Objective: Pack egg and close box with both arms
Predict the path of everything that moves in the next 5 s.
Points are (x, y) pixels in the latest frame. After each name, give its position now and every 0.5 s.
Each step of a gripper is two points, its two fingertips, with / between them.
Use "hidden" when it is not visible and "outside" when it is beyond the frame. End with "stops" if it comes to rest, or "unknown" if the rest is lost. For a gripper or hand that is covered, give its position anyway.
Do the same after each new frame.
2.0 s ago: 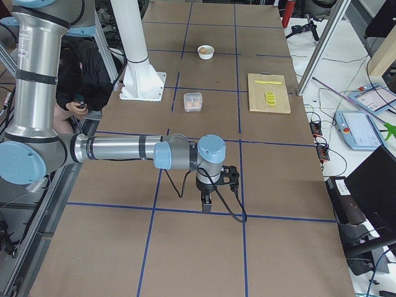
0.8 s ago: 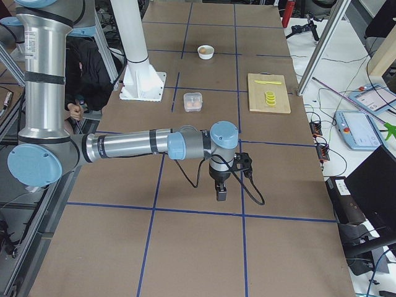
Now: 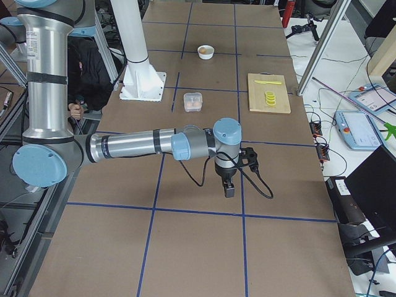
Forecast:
brown egg: (203, 51) (203, 51) (203, 51) (203, 51) (203, 51) (203, 51) (203, 51) (203, 51) (205, 50) (210, 47) (214, 44)
robot's left gripper: outside (237, 12)/(231, 16) (222, 30)/(221, 33) (210, 41)/(212, 44) (207, 45)/(208, 48) (203, 47)/(205, 51) (202, 49)/(204, 53) (202, 51)/(204, 55) (201, 53)/(202, 57) (201, 54)/(201, 58) (207, 50)/(207, 53)

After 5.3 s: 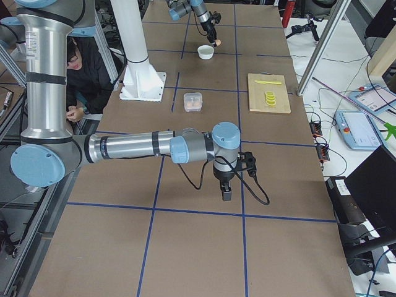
brown egg: (217, 43) (220, 44) (216, 52) (202, 71) (197, 83) (194, 91) (191, 98) stops
robot's left gripper: (215, 44)/(214, 47) (221, 43)/(217, 45) (216, 56)/(211, 58) (203, 75)/(196, 77) (200, 88)/(193, 90) (197, 93)/(190, 95) (196, 94)/(187, 96) (198, 90)/(188, 93) (212, 76)/(200, 80) (235, 47)/(225, 52) (244, 18)/(237, 25)
robot's right gripper: (221, 178)/(225, 198) (221, 178)/(225, 198) (221, 178)/(224, 198) (221, 179)/(224, 199) (221, 179)/(224, 199) (220, 179)/(224, 199) (220, 179)/(224, 199) (220, 179)/(224, 199) (220, 180)/(223, 200) (218, 182)/(221, 202) (215, 187)/(218, 207)

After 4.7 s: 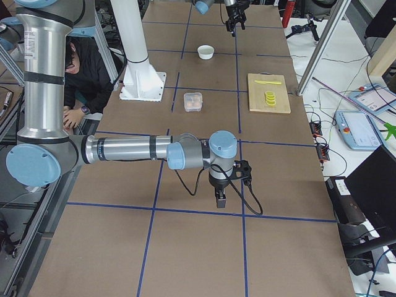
robot's left gripper: (241, 32)/(232, 38) (243, 6)/(238, 14) outside/(228, 1) outside outside outside stops
robot's right gripper: (216, 184)/(219, 205) (215, 188)/(217, 209) (220, 177)/(224, 197) (228, 163)/(234, 183) (225, 149)/(229, 166) (214, 141)/(214, 146) (204, 116)/(204, 116) (201, 96)/(201, 96) (206, 99)/(206, 101) (220, 116)/(222, 127) (228, 148)/(233, 163)

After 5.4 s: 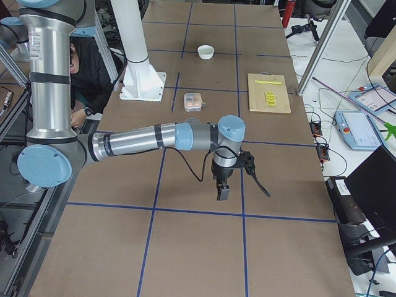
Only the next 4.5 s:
robot's right gripper: (215, 179)/(220, 198) (211, 190)/(214, 211) (209, 197)/(212, 217) (208, 199)/(210, 220) stops

